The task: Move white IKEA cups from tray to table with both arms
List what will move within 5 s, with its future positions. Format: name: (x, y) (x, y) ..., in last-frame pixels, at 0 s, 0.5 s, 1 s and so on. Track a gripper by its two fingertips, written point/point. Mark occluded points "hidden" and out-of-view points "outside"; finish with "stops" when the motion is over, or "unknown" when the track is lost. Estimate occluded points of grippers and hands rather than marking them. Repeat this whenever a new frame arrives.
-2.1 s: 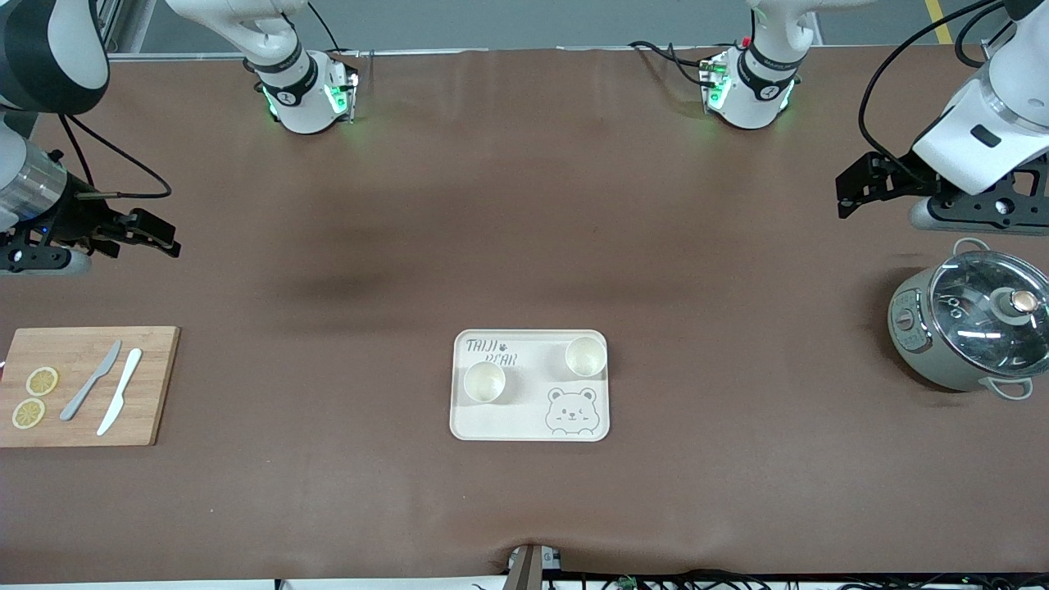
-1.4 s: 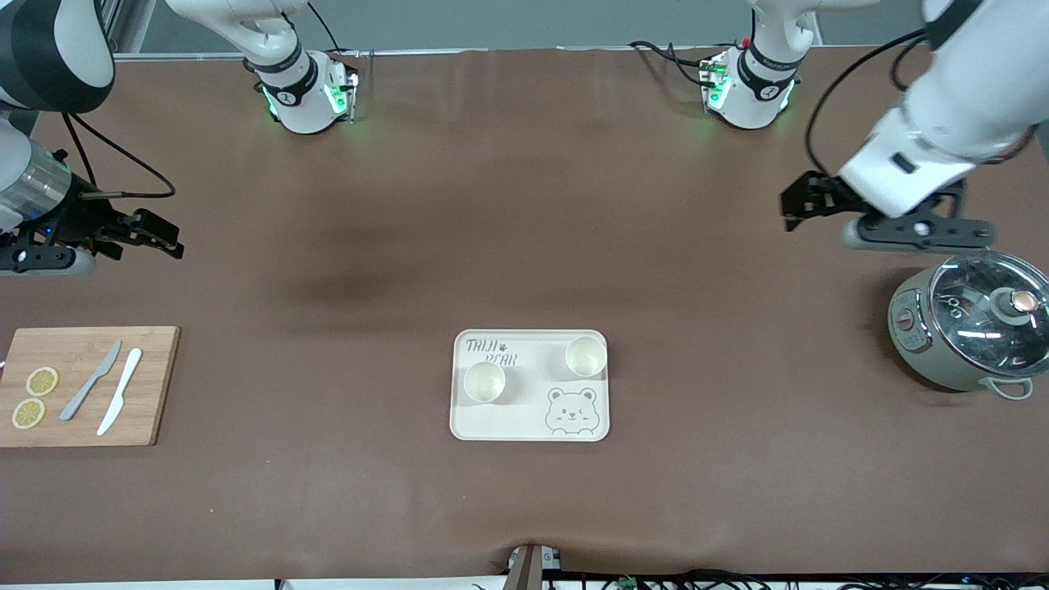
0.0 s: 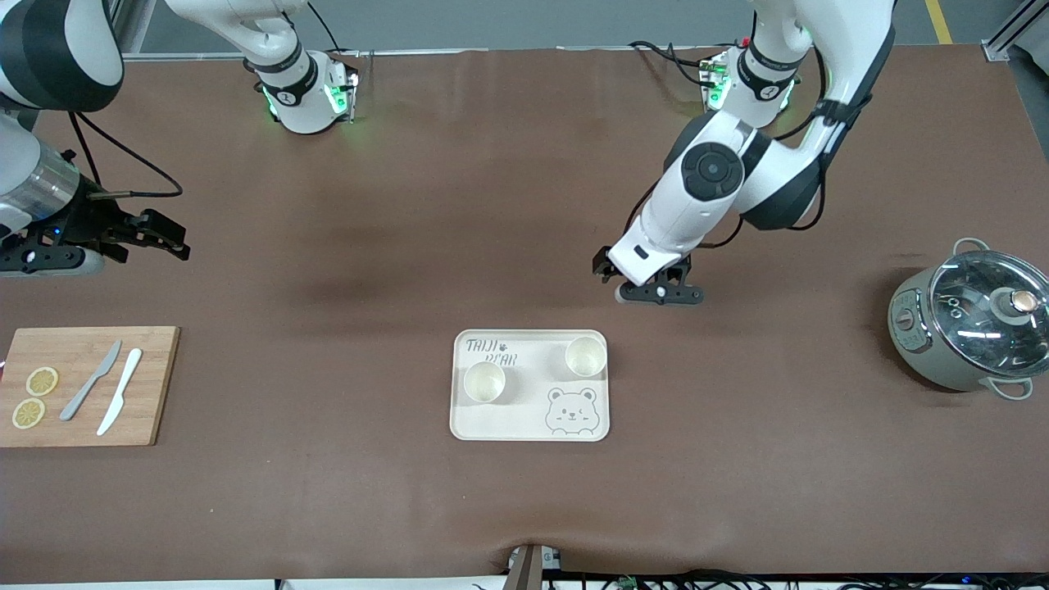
white cup: (585, 356) (585, 356) (585, 356) (585, 356) (585, 356) (585, 356) (585, 356) (588, 356) hidden hidden (785, 267)
robot's left gripper: (605, 278)/(653, 281) (595, 305)/(641, 311) (594, 328)/(640, 334) (592, 338)/(637, 345) (594, 347)/(639, 355) (590, 350)/(634, 357) (591, 361)/(623, 364) (603, 363)/(605, 363) (622, 350)/(623, 350) (672, 293)/(674, 293) (769, 280)/(771, 281)
robot's right gripper: (130, 258)/(186, 255) (130, 258)/(186, 255) (129, 258)/(186, 255) (128, 258)/(185, 255) (127, 258)/(184, 255) (117, 261)/(176, 258) (167, 293)/(226, 294) (300, 316)/(354, 327) (399, 342)/(446, 357) (434, 353)/(478, 371) (444, 361)/(486, 378)

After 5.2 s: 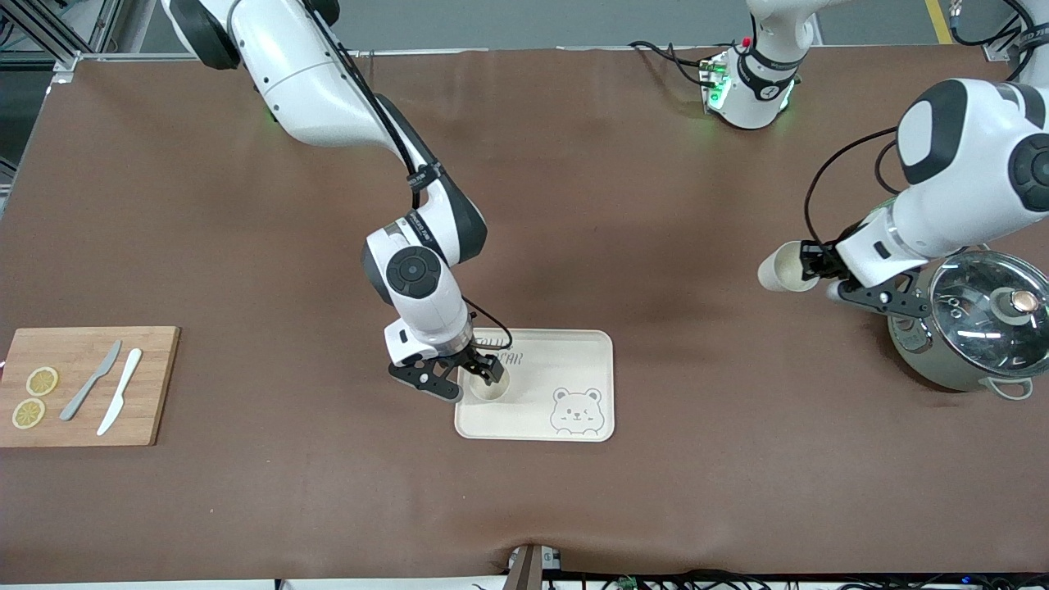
white cup: (785, 267) (771, 261) (767, 261) (753, 272) (745, 279) stops
white cup: (488, 382) (488, 382) (488, 382) (486, 382) (485, 382) (472, 377) (392, 352) (287, 345) (248, 358) (250, 373) (252, 385)
robot's left gripper: (806, 276)/(808, 276) (785, 271)/(786, 271) (785, 268)/(787, 269) (768, 278)/(770, 278) (758, 287)/(759, 287) (745, 287)/(773, 296) (743, 273)/(785, 286) (778, 251)/(830, 262) (797, 221)/(856, 233) (833, 208)/(900, 219) (855, 205)/(927, 219)
robot's right gripper: (447, 363)/(489, 379) (454, 369)/(494, 384) (459, 373)/(492, 385) (473, 381)/(476, 382) (474, 381)/(475, 382) (463, 377)/(464, 377) (387, 343)/(389, 343) (267, 345)/(269, 345) (219, 366)/(220, 365) (240, 382)/(242, 382) (239, 394)/(240, 393)

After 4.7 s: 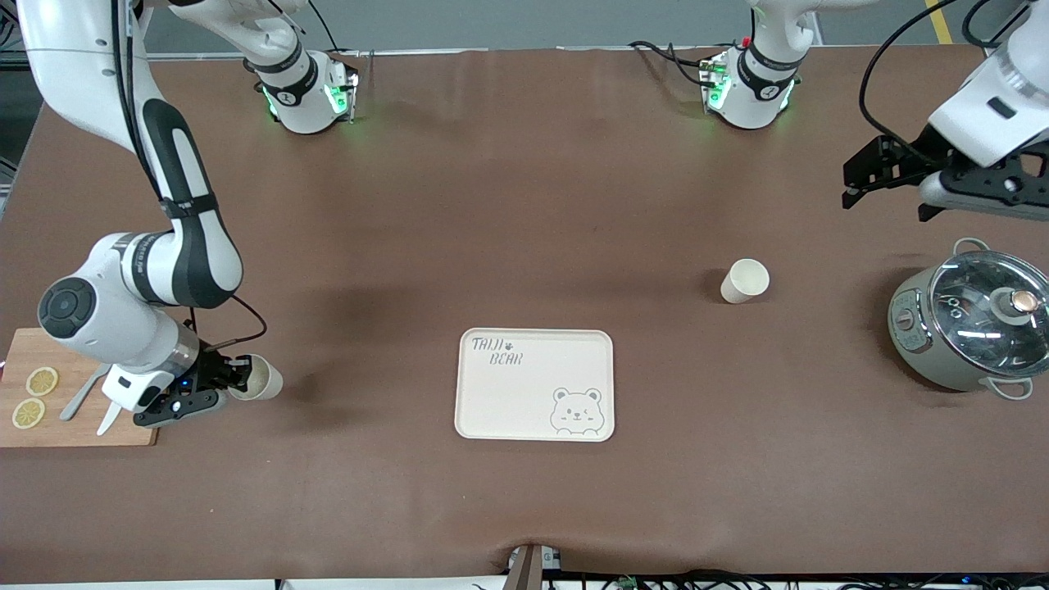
robot's left gripper: (847, 204)/(917, 215) (861, 209)/(934, 221) (886, 210)/(961, 222) (907, 215)/(982, 224) (903, 212)/(976, 221) (900, 209)/(974, 218) (900, 209)/(974, 217) (906, 209)/(981, 217) (910, 209)/(986, 217) (919, 210)/(998, 216) (919, 210)/(998, 216)
robot's right gripper: (241, 387)/(243, 387) (240, 396)/(241, 395) (243, 399)/(244, 398) (245, 400)/(247, 399) (232, 404)/(258, 397) (210, 412)/(256, 399) (162, 396)/(211, 381) (85, 331)/(144, 317) (32, 256)/(98, 246) (85, 239)/(145, 236) (61, 203)/(131, 200)

